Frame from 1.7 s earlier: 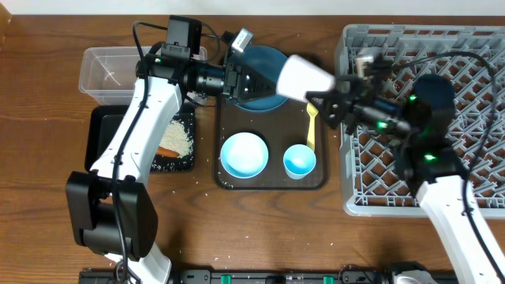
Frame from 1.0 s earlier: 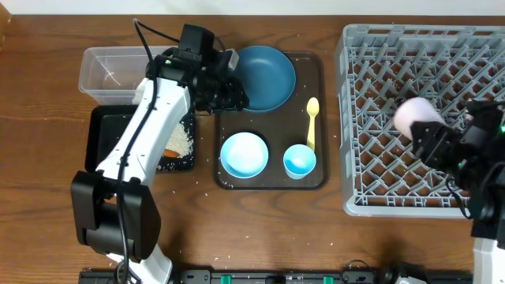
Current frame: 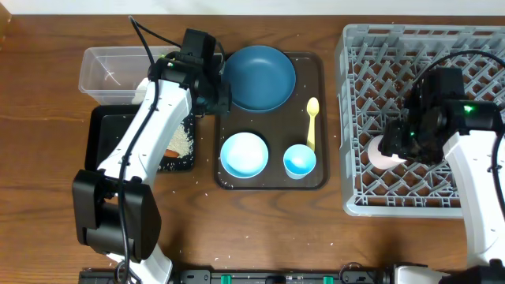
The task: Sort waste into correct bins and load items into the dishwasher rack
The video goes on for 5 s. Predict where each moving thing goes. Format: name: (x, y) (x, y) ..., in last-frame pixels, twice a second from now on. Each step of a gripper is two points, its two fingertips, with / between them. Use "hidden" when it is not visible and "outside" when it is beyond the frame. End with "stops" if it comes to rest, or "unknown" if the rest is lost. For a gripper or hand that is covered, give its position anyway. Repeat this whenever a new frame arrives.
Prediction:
pink cup: (387, 152) (382, 152) (378, 152) (373, 151) stops
light blue cup: (299, 161) (299, 161) (299, 161) (299, 161) (298, 161) (297, 156) (282, 122) (262, 83) (261, 80) (262, 74) (309, 69)
robot's left gripper: (215, 104)/(229, 104) (215, 105)/(228, 105) (215, 109)/(228, 109) (256, 128)/(275, 136) (278, 149)/(292, 158) (285, 152)/(286, 152) (268, 105)/(269, 105) (253, 85)/(253, 85) stops
robot's right gripper: (381, 147)/(405, 152) (366, 147)/(390, 150) (356, 148)/(397, 152) (361, 120)/(403, 125) (361, 122)/(403, 126) (361, 122)/(403, 126) (331, 95)/(365, 96) (275, 82)/(291, 63) (258, 93)/(269, 74) (263, 88)/(271, 73) (299, 73)/(314, 65)

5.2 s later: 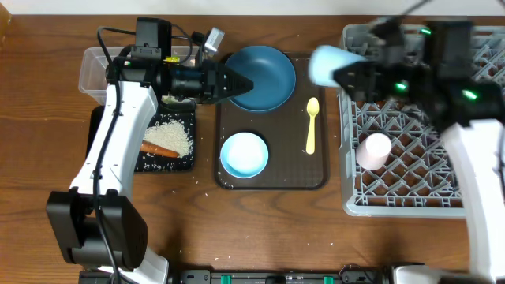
light blue cup: (336, 67) (421, 131) (421, 146) (421, 155) (428, 152) (438, 149) (435, 152) (427, 157) (422, 159) (418, 164) (416, 166)
robot's left gripper: (249, 86)/(252, 85) (226, 95)/(232, 94) (223, 96)/(230, 95) (223, 96)/(230, 95) (223, 96)/(230, 95) (223, 96)/(230, 95) (223, 96)/(230, 95) (223, 96)/(230, 95) (223, 96)/(230, 95) (223, 96)/(230, 95) (227, 116)/(238, 117)
robot's right gripper: (336, 76)/(358, 72) (417, 130)/(447, 139) (418, 141)/(446, 151) (410, 144)/(438, 154) (411, 143)/(437, 152) (431, 131)/(458, 141) (424, 133)/(450, 142) (416, 137)/(440, 146) (411, 142)/(440, 154) (412, 120)/(453, 137) (360, 103)/(397, 108)

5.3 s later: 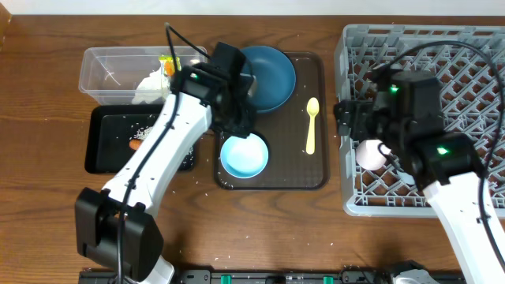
light blue bowl: (244, 155) (244, 155) (244, 155) (244, 155) (248, 150) (256, 142) (264, 133) (350, 65) (413, 21) (413, 39) (412, 52)
robot's left gripper: (241, 128)/(252, 131) (241, 145)/(255, 149) (218, 133)/(233, 133) (208, 130)/(223, 130) (202, 127)/(217, 127) (201, 126)/(217, 126) (198, 127)/(219, 125) (192, 127)/(226, 125) stops
robot's right gripper: (332, 109)/(366, 109) (330, 109)/(359, 109) (293, 113)/(315, 113) (272, 130)/(288, 131) (262, 143)/(272, 143) (264, 148)/(266, 148) (277, 142)/(277, 142) (416, 63)/(416, 63) (444, 13)/(444, 13) (425, 37)/(425, 37) (421, 47)/(421, 47)

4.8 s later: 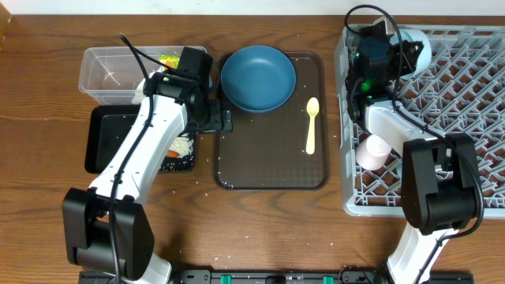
light blue bowl: (413, 53) (411, 51) (389, 69) (382, 76) stops
dark blue plate: (258, 78) (258, 78) (258, 78) (258, 78) (258, 78) (258, 78) (258, 80) (259, 90) (271, 82) (325, 49) (415, 40)
robot's right gripper: (420, 46)/(420, 46) (416, 48)/(417, 48) (377, 45)/(386, 42) (344, 37)/(380, 33) (288, 60)/(328, 56) (282, 72)/(310, 81) (287, 95)/(296, 99) (289, 100)/(289, 100) (306, 94)/(306, 94) (366, 45)/(366, 45) (491, 50)/(491, 50)

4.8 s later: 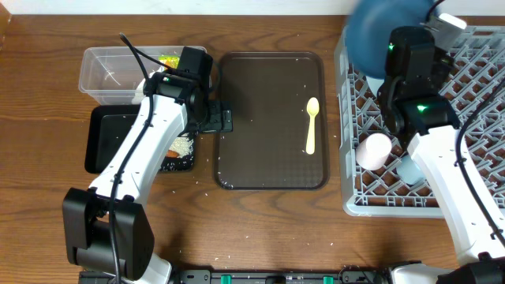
dark blue plate: (388, 33) (456, 49) (488, 60) (497, 65) (499, 69) (469, 71) (445, 82) (440, 85) (435, 88) stops
robot's right gripper: (443, 46)/(443, 46) outside outside outside outside (471, 36)/(483, 29) (443, 30)/(482, 6) (390, 44)/(429, 22) (293, 80)/(321, 72) (287, 112)/(309, 114) (301, 123)/(319, 125)

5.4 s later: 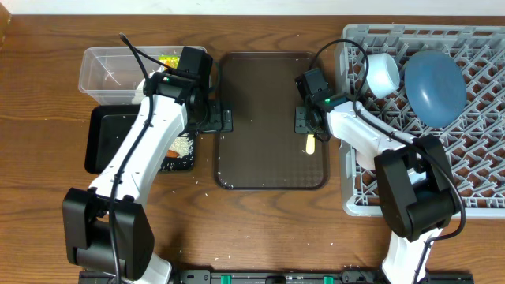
yellow spoon: (312, 125) (304, 120) (301, 120) (300, 121) (300, 121) (301, 122) (307, 123) (348, 114) (365, 108) (353, 106) (354, 106)
robot's right gripper: (306, 123)/(313, 124) (307, 124)/(310, 124) (295, 111)/(310, 109) (298, 114)/(313, 113) (297, 103)/(308, 103) (297, 104)/(306, 104) (298, 105)/(307, 104) (353, 94)/(364, 93) (357, 70)/(368, 69) (349, 73)/(379, 69) (382, 101)/(439, 90)

